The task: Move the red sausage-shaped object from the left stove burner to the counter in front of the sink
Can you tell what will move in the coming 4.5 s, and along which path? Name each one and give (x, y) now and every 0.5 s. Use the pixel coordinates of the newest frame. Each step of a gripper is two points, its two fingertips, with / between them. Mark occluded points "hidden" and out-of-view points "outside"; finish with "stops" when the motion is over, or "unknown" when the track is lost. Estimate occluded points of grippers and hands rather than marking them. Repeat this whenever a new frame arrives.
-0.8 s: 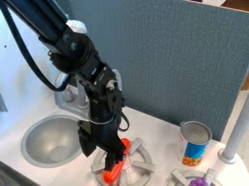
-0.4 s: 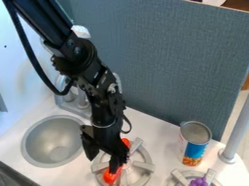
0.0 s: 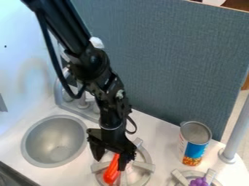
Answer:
red toy sausage: (117, 161) (117, 162) (111, 162) (94, 161) (78, 160) (71, 156) (68, 157) (70, 166) (73, 167) (79, 167)
black robot gripper: (98, 160)/(121, 170) (103, 162)/(124, 169) (101, 162)/(119, 168) (86, 160)/(104, 166) (70, 158)/(88, 164) (63, 156)/(81, 159) (60, 158)/(78, 159) (62, 167)/(80, 167) (65, 168)/(82, 167) (65, 169)/(89, 166)

